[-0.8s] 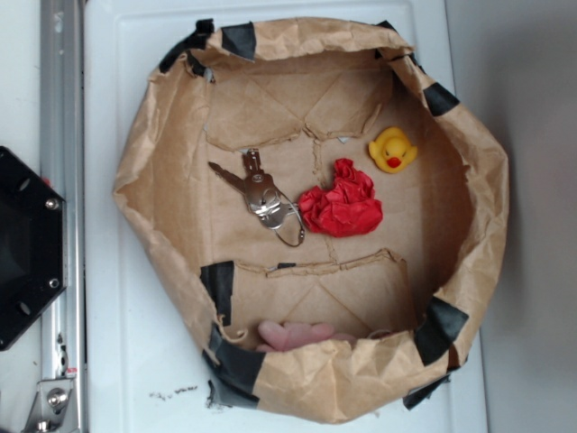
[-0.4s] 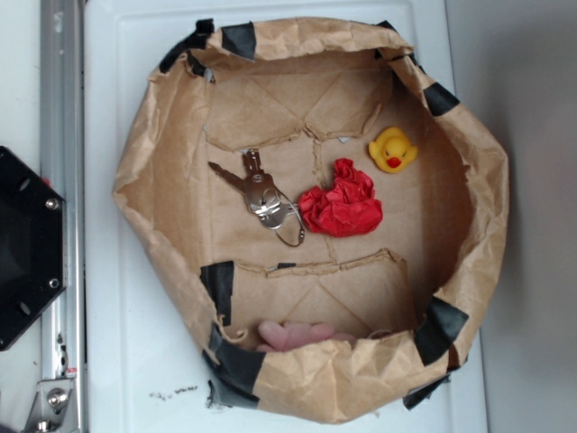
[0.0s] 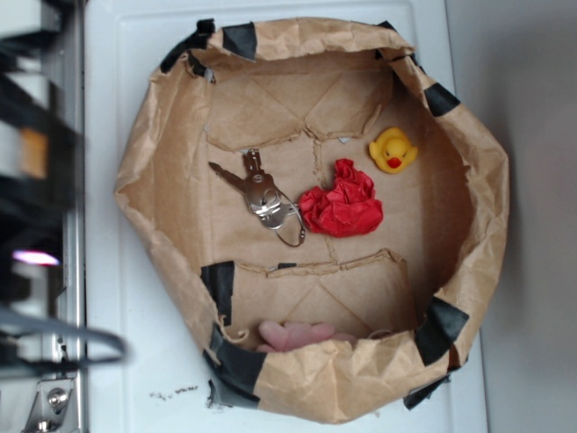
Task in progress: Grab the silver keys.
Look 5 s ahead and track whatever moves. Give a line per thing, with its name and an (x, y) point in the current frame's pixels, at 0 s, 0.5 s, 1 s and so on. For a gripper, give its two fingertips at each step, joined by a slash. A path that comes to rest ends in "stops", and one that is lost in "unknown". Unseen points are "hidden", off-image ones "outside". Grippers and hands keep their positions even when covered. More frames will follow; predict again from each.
black robot gripper: outside outside (74, 161)/(130, 185) (203, 157)/(263, 185) (332, 153)/(397, 185) (296, 159)/(354, 200) (247, 170)/(301, 215) (243, 166)/(298, 209) (242, 166)/(298, 209) (245, 178)/(296, 220) (251, 189)/(286, 218)

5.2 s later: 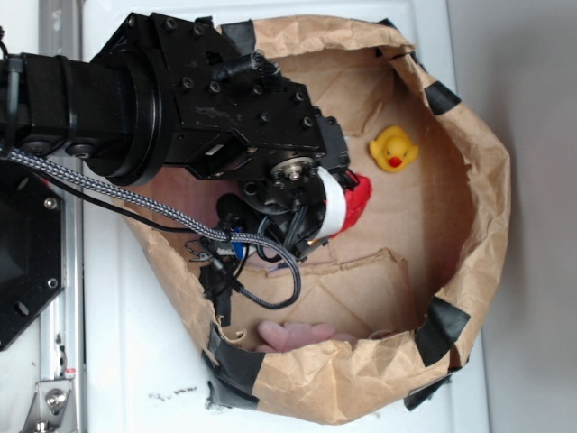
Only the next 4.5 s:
black robot gripper: (254, 194)/(281, 216) (249, 195)/(260, 204) (240, 180)/(251, 189) (321, 122)/(333, 131) (361, 74)/(373, 83) (364, 116)/(377, 125) (344, 177)/(357, 186) (340, 168)/(353, 177) (335, 159)/(348, 168) (325, 144)/(337, 153)

